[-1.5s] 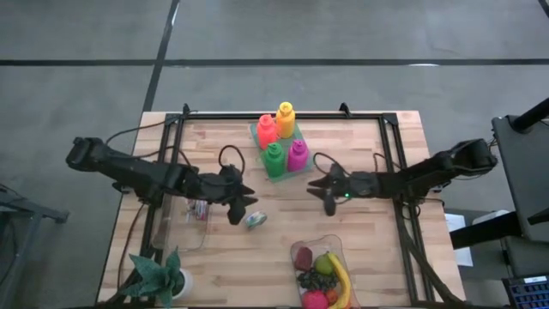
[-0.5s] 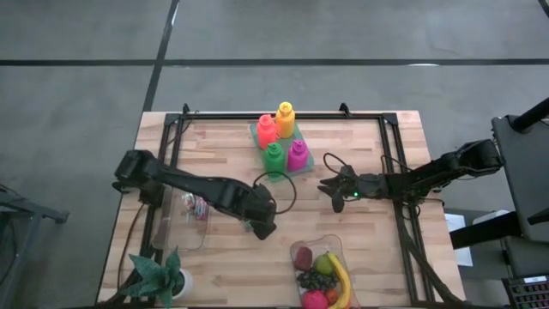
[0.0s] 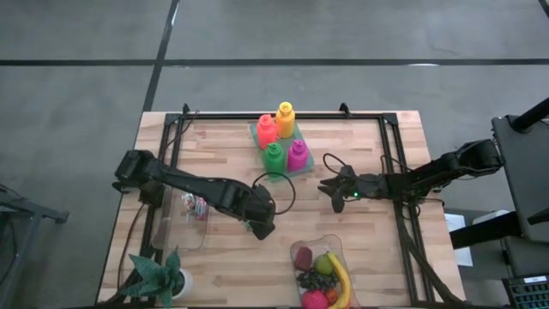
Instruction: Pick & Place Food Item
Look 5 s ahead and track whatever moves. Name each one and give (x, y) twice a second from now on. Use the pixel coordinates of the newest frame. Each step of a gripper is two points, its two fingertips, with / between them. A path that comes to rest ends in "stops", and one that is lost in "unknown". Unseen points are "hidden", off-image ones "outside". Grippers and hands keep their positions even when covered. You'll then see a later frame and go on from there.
robot's left gripper: (256, 208)/(261, 216) (256, 208)/(261, 216) (256, 206)/(262, 212) (259, 201)/(264, 208) (260, 199)/(266, 207) (253, 198)/(264, 213) (248, 213)/(259, 225) (250, 220)/(254, 224) (247, 212)/(251, 216) (214, 190)/(220, 193) (178, 210)/(186, 210)

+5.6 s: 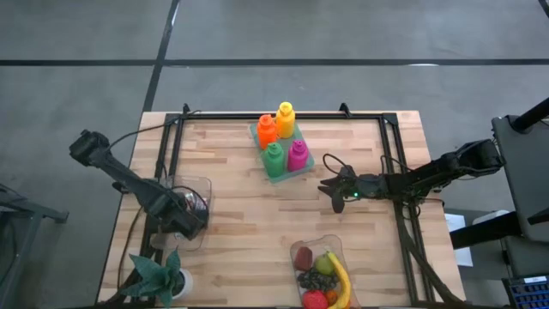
robot's left gripper: (180, 229)/(187, 228) (183, 234)/(194, 233) (183, 235)/(197, 234) (186, 216)/(198, 215) (225, 166)/(232, 175) (256, 164)/(256, 176) (250, 171)/(250, 176) (215, 163)/(215, 163) (212, 171)/(212, 171) (219, 180)/(219, 180) (219, 180)/(219, 180)

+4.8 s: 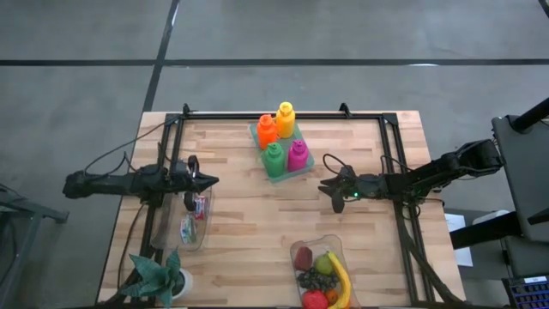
robot's right gripper: (318, 187)/(320, 183) (320, 190)/(322, 184) (321, 182)/(323, 175) (334, 178)/(336, 171) (341, 172)/(342, 166) (355, 163)/(356, 156) (363, 158)/(364, 151) stops

